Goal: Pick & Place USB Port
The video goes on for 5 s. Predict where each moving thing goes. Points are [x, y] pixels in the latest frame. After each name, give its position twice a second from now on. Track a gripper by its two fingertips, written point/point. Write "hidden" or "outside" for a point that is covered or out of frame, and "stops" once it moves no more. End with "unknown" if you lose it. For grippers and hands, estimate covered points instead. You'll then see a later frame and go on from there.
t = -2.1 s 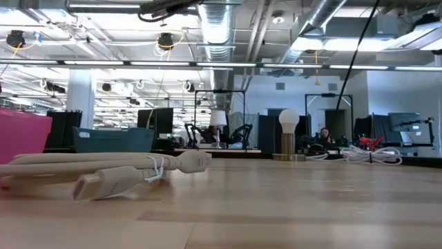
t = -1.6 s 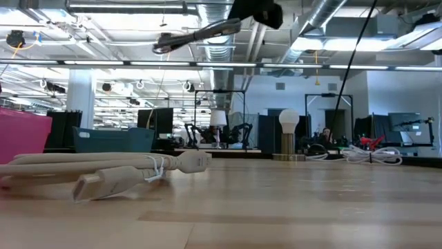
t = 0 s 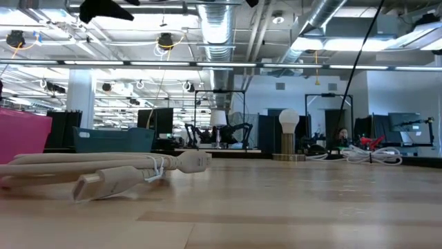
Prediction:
bundled black cable: hidden hidden hidden hidden hidden hidden [178, 19] [154, 57] [126, 93] [114, 110] [107, 122]
robot's left gripper: [133, 18]/[138, 5] [148, 8]/outside [153, 13]/outside [155, 4]/outside [164, 2]/outside outside [161, 1]/outside [138, 42]/[139, 39] [115, 75]/[117, 74] [98, 115]/[101, 113] [102, 112]/[117, 102]

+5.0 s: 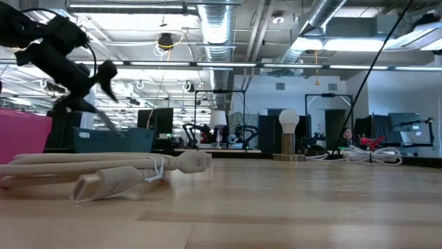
robot's left gripper: [102, 112]/[117, 102] [120, 90]/[129, 77] [136, 2]/outside outside outside outside outside [125, 2]/[125, 2] [134, 36]/[134, 23] [130, 100]/[130, 92] [125, 134]/[125, 133]

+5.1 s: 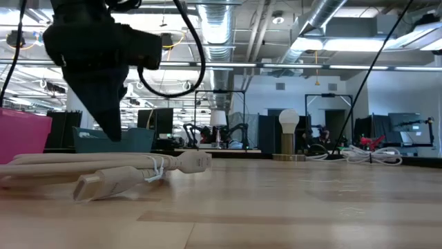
bundled white HDMI cable: [101, 174] [106, 161] [112, 148] [117, 136] [73, 61] [37, 23] [21, 19] hidden hidden hidden hidden
robot's left gripper: [123, 140]/[122, 140] [125, 164]/[125, 167] [128, 169]/[127, 170] [132, 151]/[132, 150] [83, 76]/[82, 75] [3, 45]/[0, 41] outside outside outside outside outside
robot's right gripper: outside outside outside outside outside outside outside outside outside/[289, 1] outside outside

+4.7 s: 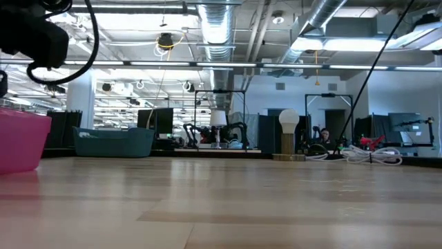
robot's left gripper: outside [54, 17]/[54, 17] outside outside outside outside outside outside outside outside outside

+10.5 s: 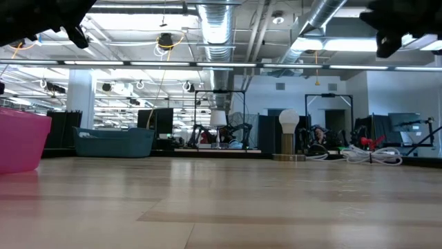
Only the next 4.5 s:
robot's left gripper: outside outside [104, 1]/[103, 0] [109, 15]/[108, 14] [115, 47]/[114, 46] [116, 62]/[116, 62] stops
robot's right gripper: [369, 4]/[363, 12] [364, 19]/[358, 27] [361, 39]/[355, 46] [361, 46]/[355, 52] [358, 61]/[353, 66] [357, 79]/[351, 83] [356, 84]/[351, 88] stops

